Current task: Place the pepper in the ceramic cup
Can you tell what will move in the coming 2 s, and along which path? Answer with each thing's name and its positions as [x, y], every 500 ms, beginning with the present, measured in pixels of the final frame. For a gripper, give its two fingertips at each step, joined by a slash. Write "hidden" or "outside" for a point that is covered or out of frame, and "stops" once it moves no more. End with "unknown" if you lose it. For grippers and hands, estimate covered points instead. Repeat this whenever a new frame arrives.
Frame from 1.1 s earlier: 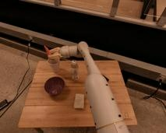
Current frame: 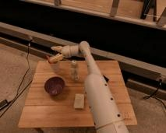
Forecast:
robot's right gripper: [49, 62]/[49, 50] [49, 64]/[47, 52] [49, 65]/[45, 53] [49, 63]/[46, 51] [49, 63]/[46, 51]

